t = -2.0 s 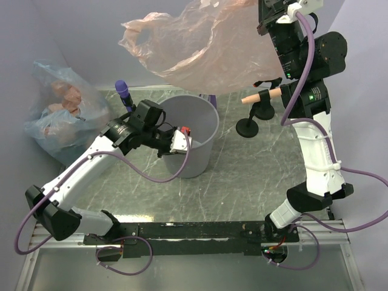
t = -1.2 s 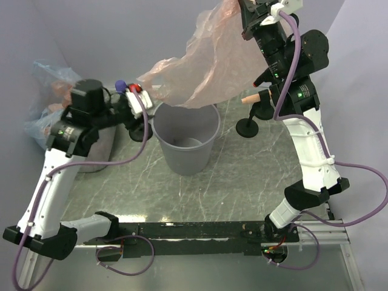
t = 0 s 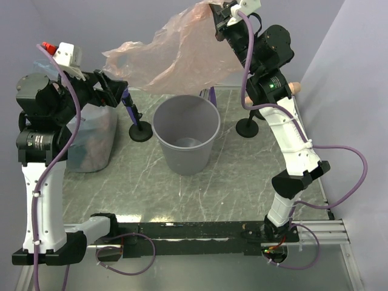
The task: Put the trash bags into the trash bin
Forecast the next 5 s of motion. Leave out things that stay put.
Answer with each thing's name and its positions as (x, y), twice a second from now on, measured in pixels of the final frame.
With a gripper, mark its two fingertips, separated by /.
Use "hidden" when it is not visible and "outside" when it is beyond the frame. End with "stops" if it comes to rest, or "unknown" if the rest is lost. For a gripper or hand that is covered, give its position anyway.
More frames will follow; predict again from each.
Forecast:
pink plastic trash bag: (181, 58) (185, 62) (189, 70) (174, 86) (183, 94) (182, 102) (181, 100) (180, 94) (176, 95) (172, 96) (172, 96)
robot's left gripper: (101, 74)/(125, 80) (104, 69)/(126, 73) (137, 69)/(140, 71) (140, 88)/(140, 88) (145, 91)/(145, 91) (141, 99)/(141, 99) (133, 93)/(133, 93) (129, 85)/(129, 85) (126, 79)/(126, 79) (124, 77)/(124, 77) (129, 78)/(129, 78)
robot's right gripper: outside outside (204, 9)/(204, 9) (187, 34)/(187, 34) (190, 41)/(190, 41) (181, 61)/(181, 61) (185, 91)/(201, 69) (245, 82)/(252, 78) (227, 100)/(230, 99) (201, 108)/(204, 106) (196, 114)/(201, 112)

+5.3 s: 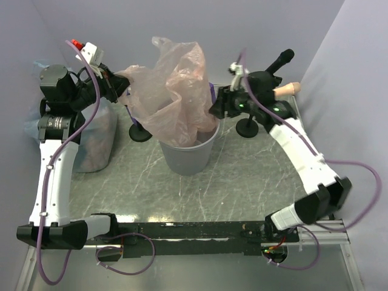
pink plastic trash bag: (173, 97) (176, 101) (178, 104) (178, 105) (180, 106) (186, 112) (188, 117) (185, 115) stops
robot's left gripper: (132, 78)/(132, 78) (139, 83)/(139, 83) (143, 92)/(143, 92) (141, 91)/(141, 91) (141, 90)/(141, 90) (143, 95)/(143, 95) (147, 99)/(147, 99) (150, 100)/(150, 100) (129, 94)/(142, 102) (129, 79)/(140, 104) (163, 108)/(160, 126)
robot's right gripper: (210, 110)/(222, 107) (213, 109)/(225, 94) (195, 104)/(203, 85) (184, 98)/(189, 80) (190, 92)/(190, 92) (214, 117)/(214, 117) (218, 141)/(218, 141) (213, 134)/(213, 134) (221, 131)/(221, 131) (218, 124)/(218, 124) (219, 124)/(219, 124)

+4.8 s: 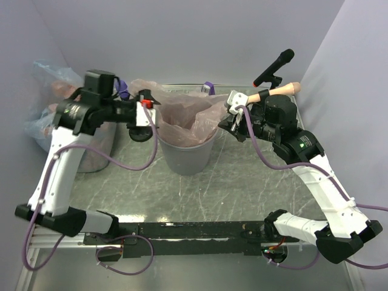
pink plastic trash bag: (183, 115) (185, 118) (189, 123) (190, 125) (189, 124) (190, 125) (192, 130) (190, 133) stops
robot's left gripper: (160, 105)/(159, 126) (157, 121)/(154, 131) (147, 126)/(147, 126) (146, 147)/(146, 147) (142, 126)/(142, 126) (139, 134)/(139, 134) (139, 142)/(139, 142) (139, 153)/(139, 153) (143, 135)/(145, 144) (125, 139)/(132, 153) (132, 128)/(140, 149)
robot's right gripper: (218, 124)/(218, 124) (220, 124)/(220, 124) (223, 138)/(223, 138) (224, 150)/(224, 150) (231, 134)/(231, 134) (236, 149)/(236, 149) (231, 161)/(231, 161) (230, 168)/(230, 168) (227, 162)/(228, 155) (236, 163)/(243, 146) (227, 153)/(235, 140)

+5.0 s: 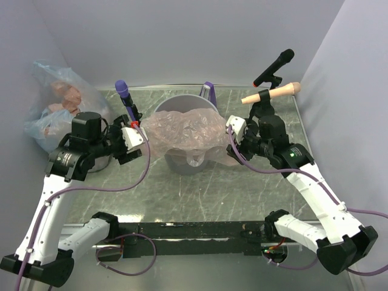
pink plastic trash bag: (188, 134) (188, 133) (191, 131) (189, 126) (188, 124) (187, 122) (188, 119) (188, 123) (188, 125) stops
robot's left gripper: (132, 128)/(140, 149) (140, 136)/(145, 159) (151, 129)/(151, 129) (148, 109)/(148, 109) (147, 101)/(147, 101) (156, 105)/(156, 105) (164, 111)/(164, 111) (162, 121)/(162, 121) (154, 133)/(154, 133) (133, 125)/(146, 133) (138, 145)/(150, 162)
robot's right gripper: (227, 153)/(235, 140) (226, 152)/(233, 140) (231, 146)/(232, 145) (229, 118)/(229, 117) (225, 108)/(225, 108) (216, 112)/(216, 111) (212, 112)/(212, 112) (214, 128)/(214, 128) (219, 133)/(219, 133) (227, 131)/(234, 125) (226, 170)/(232, 155)

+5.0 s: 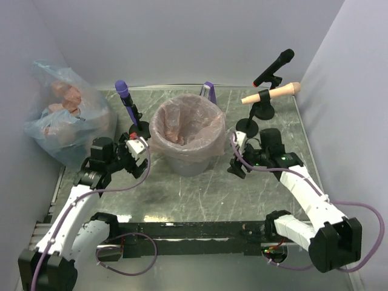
robot's left gripper: (137, 146)/(150, 163) (154, 147)/(154, 148) (149, 153)/(154, 159) (140, 157)/(152, 171) (137, 155)/(150, 168) (134, 156)/(148, 167) (135, 156)/(149, 167) (133, 158)/(147, 172) (126, 149)/(141, 164) (113, 89)/(136, 95) (119, 71)/(141, 70)
robot's right gripper: (227, 170)/(233, 155) (222, 150)/(222, 150) (225, 162)/(228, 157) (219, 120)/(227, 107) (187, 136)/(188, 133) (190, 155)/(190, 153) (190, 157)/(190, 155) (186, 142)/(187, 132) (200, 111)/(211, 91) (238, 97)/(261, 90) (259, 85)/(285, 84)

